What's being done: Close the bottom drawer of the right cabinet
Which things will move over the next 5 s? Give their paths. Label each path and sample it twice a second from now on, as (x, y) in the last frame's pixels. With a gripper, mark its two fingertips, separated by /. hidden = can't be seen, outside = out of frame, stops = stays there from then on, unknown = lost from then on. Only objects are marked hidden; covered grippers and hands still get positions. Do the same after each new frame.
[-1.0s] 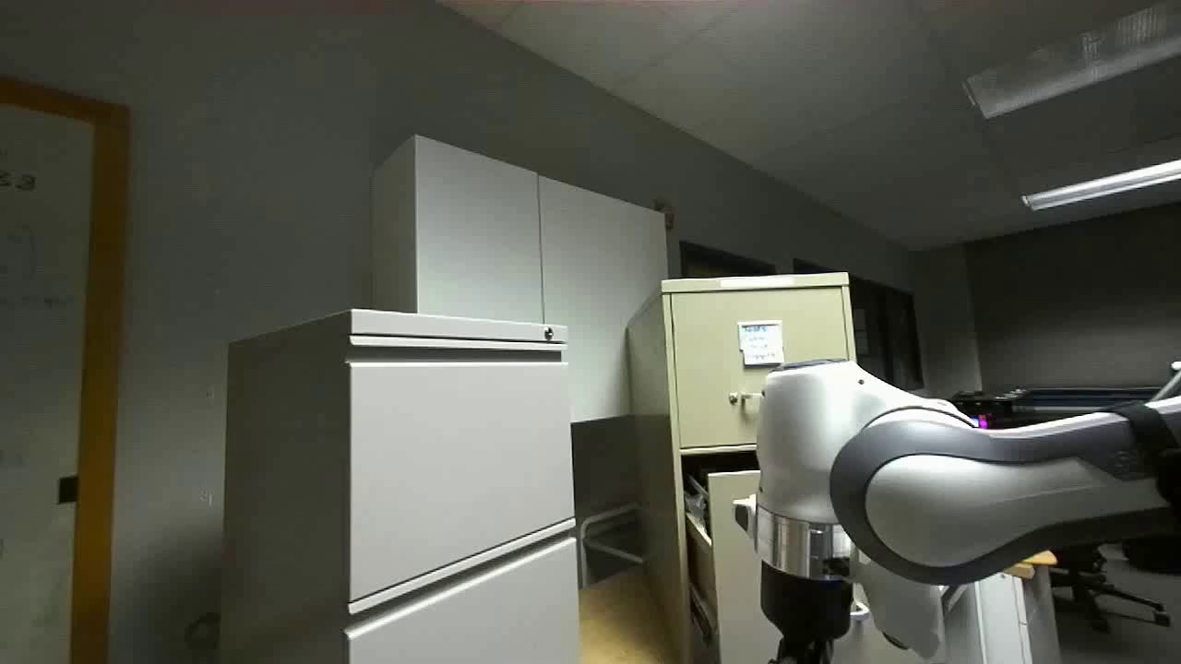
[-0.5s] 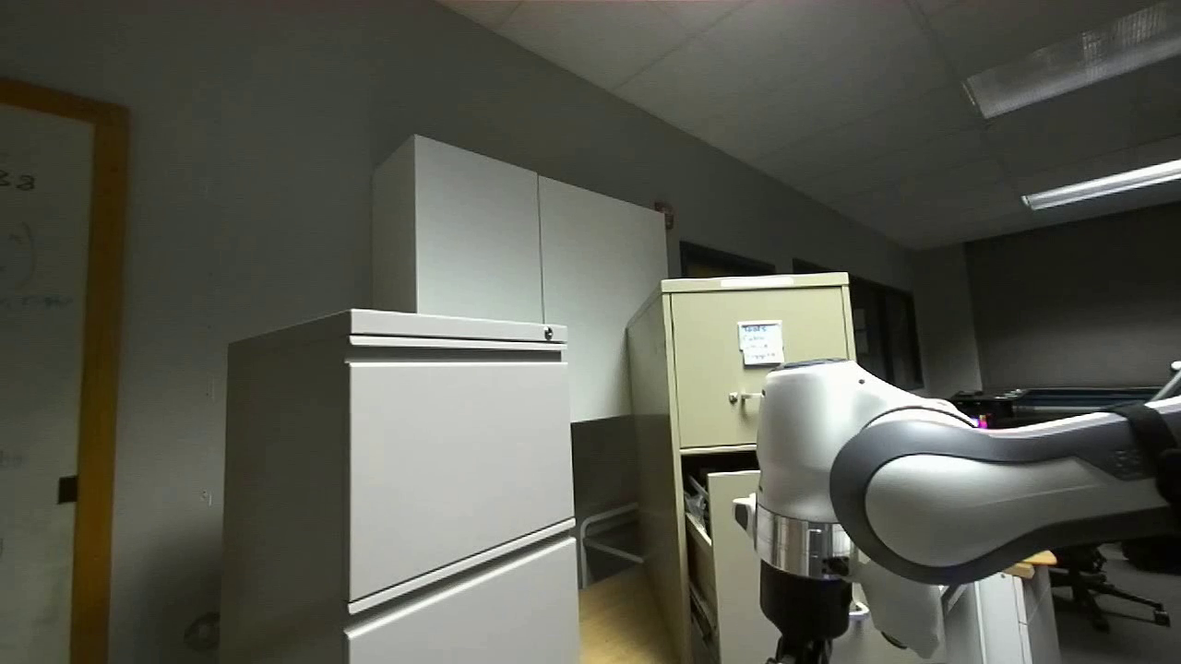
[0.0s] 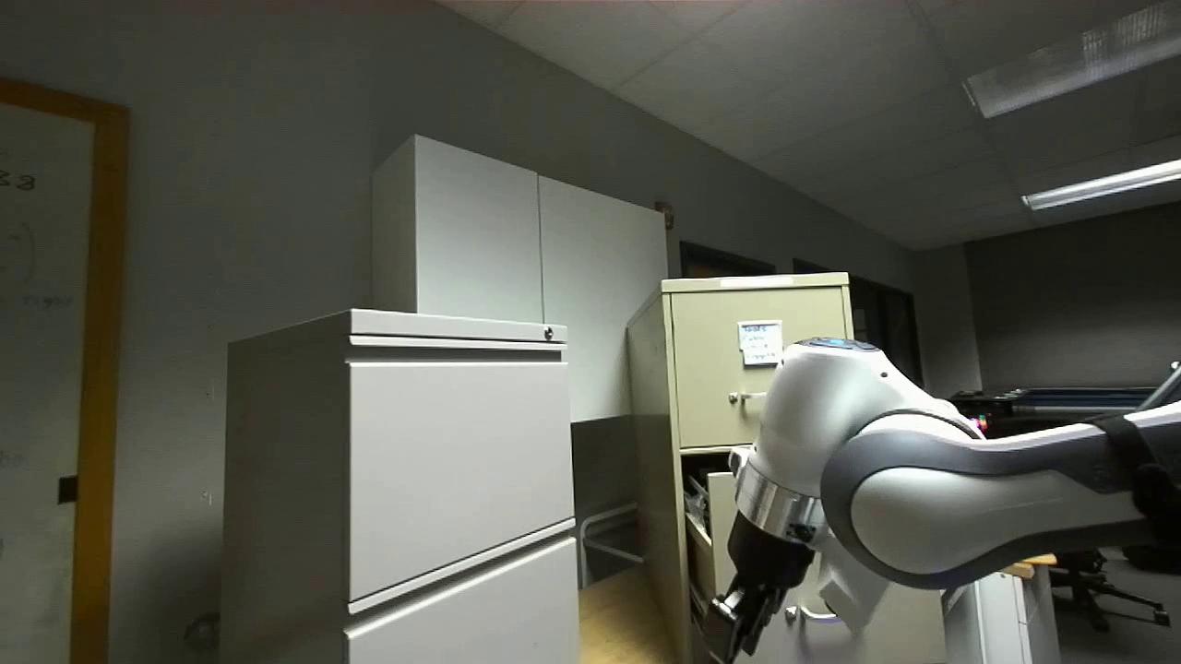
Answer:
beige filing cabinet drawer: (816, 577) (816, 577) (816, 577) (812, 572) (803, 559) (792, 548) (788, 543) (784, 538) stops
gripper: (746, 647)/outside (733, 577)/(731, 578) (771, 566)/(770, 566) (767, 541)/(766, 541) (755, 545)/(754, 545) (739, 556)/(739, 556) (731, 557)/(731, 557) (725, 551)/(725, 551) (718, 545)/(718, 545) stops

